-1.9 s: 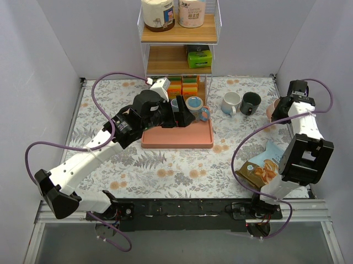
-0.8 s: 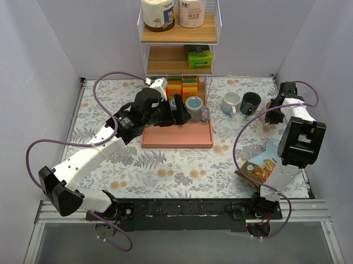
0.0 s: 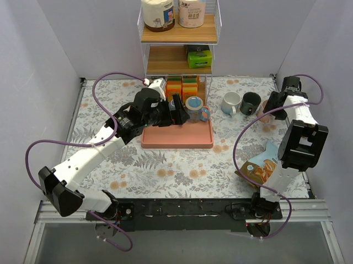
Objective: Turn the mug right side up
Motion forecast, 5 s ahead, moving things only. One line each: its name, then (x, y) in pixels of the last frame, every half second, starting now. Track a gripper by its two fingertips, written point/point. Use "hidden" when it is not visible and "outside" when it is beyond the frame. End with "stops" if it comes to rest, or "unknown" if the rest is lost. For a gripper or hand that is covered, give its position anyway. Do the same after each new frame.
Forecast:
light green mug: hidden (159, 112) (159, 112) (159, 112) (160, 112) (160, 112) (160, 112) (160, 112) (158, 112) (156, 113) (157, 98)
robot's left gripper: (170, 118)/(189, 116) (149, 120)/(169, 116) (137, 119)/(155, 120) (145, 111)/(157, 114) (149, 115)/(156, 117) (150, 116)/(155, 118) (150, 120)/(156, 121) (151, 118)/(155, 120) (153, 119)/(155, 120) (151, 123)/(153, 123) (154, 107)/(155, 106)
robot's right gripper: (266, 114)/(275, 118) (268, 101)/(279, 106) (242, 120)/(252, 123) (245, 124)/(253, 127) (246, 125)/(254, 128) (247, 125)/(255, 128) (247, 126)/(255, 129) (247, 128)/(255, 131) (246, 128)/(254, 131) (231, 128)/(239, 131) (187, 125)/(192, 122)

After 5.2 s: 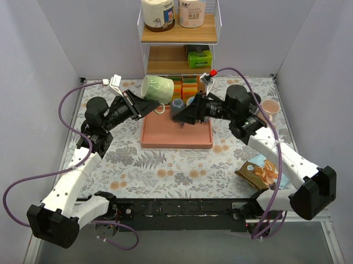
light green mug: (157, 91) (158, 84) (153, 82) (150, 82) (139, 89) (125, 100) (123, 121) (124, 134) (125, 141) stops
robot's left gripper: (158, 104)/(159, 103) (159, 99)/(160, 100) (156, 96)/(156, 96) (153, 98)/(156, 99) (129, 102)/(140, 93) (87, 118)/(102, 102) (86, 120)/(104, 104) (87, 123)/(105, 108) stops
robot's right gripper: (173, 116)/(177, 114) (157, 105)/(160, 102) (155, 101)/(155, 101) (152, 102)/(152, 102) (143, 99)/(143, 99) (131, 119)/(131, 118) (134, 133)/(134, 132) (134, 141)/(135, 140) (141, 148)/(141, 147) (141, 148)/(141, 146) (136, 147)/(137, 143)

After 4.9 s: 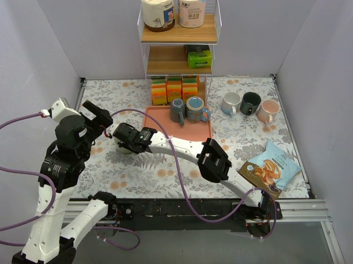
light green mug: (126, 142) (126, 142) (126, 142) (126, 142) (126, 142) (126, 142) (127, 141) (130, 129) (131, 113) (128, 113) (128, 113)
robot's left gripper: (89, 125)/(107, 110) (89, 127)/(107, 112) (111, 129)/(125, 112) (111, 131)/(123, 116) (115, 148)/(127, 130) (116, 154)/(123, 142) (117, 146)/(118, 145) (120, 129)/(121, 129) (122, 112)/(123, 112) (116, 113)/(122, 112) (110, 104)/(128, 98)
robot's right gripper: (136, 147)/(138, 144) (130, 147)/(135, 136) (151, 143)/(159, 134) (178, 127)/(188, 121) (176, 121)/(186, 114) (181, 119)/(191, 113) (186, 120)/(196, 114) (189, 120)/(200, 115) (192, 126)/(203, 122) stops

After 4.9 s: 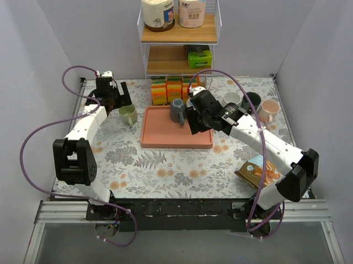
grey-blue mug: (177, 111) (177, 111) hidden hidden (176, 111) (171, 108) (166, 102) (169, 89) (168, 82) (166, 83) (169, 86)
robot's left gripper: (110, 106)/(128, 101) (121, 103)/(138, 97) (129, 108)/(146, 102) (128, 110)/(145, 103) (128, 112)/(145, 105) (131, 118)/(147, 112) (148, 120)/(158, 116) (161, 107)/(166, 106) (168, 102)/(169, 101) (169, 100)/(169, 99) (171, 102)/(171, 101)
robot's right gripper: (192, 128)/(203, 124) (185, 126)/(196, 121) (178, 127)/(187, 123) (178, 120)/(185, 118) (178, 117)/(181, 116) (178, 119)/(180, 118) (171, 111)/(173, 111) (172, 99)/(173, 99) (168, 93)/(169, 94) (167, 94)/(168, 94) (170, 97)/(170, 98)

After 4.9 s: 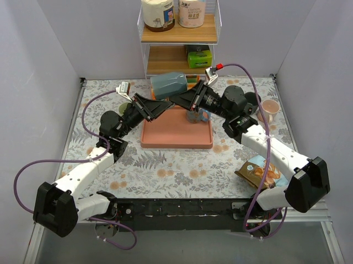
grey-blue mug: (169, 86) (170, 86) (166, 83) (140, 78) hidden hidden (106, 117) stops
robot's left gripper: (171, 102)/(171, 101) (172, 102)/(172, 101) (165, 95)/(165, 94) (126, 85)/(128, 83) (105, 109)/(108, 107) (107, 131)/(109, 129) (108, 126)/(110, 125) (104, 125)/(114, 121) (94, 128)/(110, 115) (101, 131)/(115, 117) (104, 123)/(117, 108)
robot's right gripper: (169, 98)/(170, 98) (170, 97)/(170, 98) (174, 97)/(177, 100) (186, 102)/(189, 107) (193, 105)/(198, 109) (193, 110)/(198, 113) (194, 111)/(198, 114) (193, 110)/(198, 113) (197, 110)/(205, 111) (205, 110)/(215, 106) (200, 115)/(206, 111)

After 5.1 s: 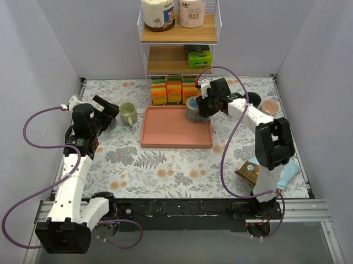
blue butterfly mug: (195, 109) (192, 110) (186, 114) (175, 100) (171, 88) (169, 89) (168, 88) (167, 92) (166, 95) (146, 93) (118, 86)
robot's left gripper: (104, 121)/(116, 106) (108, 119)/(120, 104) (129, 112)/(139, 101) (152, 115)/(157, 106) (177, 118)/(180, 110) (177, 107)/(178, 102) (174, 103)/(175, 102) (173, 106)/(173, 105) (170, 106)/(171, 104) (150, 104)/(152, 102) (113, 99)/(116, 97)
robot's right gripper: (201, 114)/(206, 111) (200, 114)/(202, 113) (196, 121)/(198, 120) (182, 105)/(183, 106) (181, 91)/(181, 92) (178, 98)/(178, 99) (175, 98)/(175, 99) (173, 102)/(173, 103) (173, 108)/(174, 112) (179, 110)/(180, 115) (189, 112)/(191, 117)

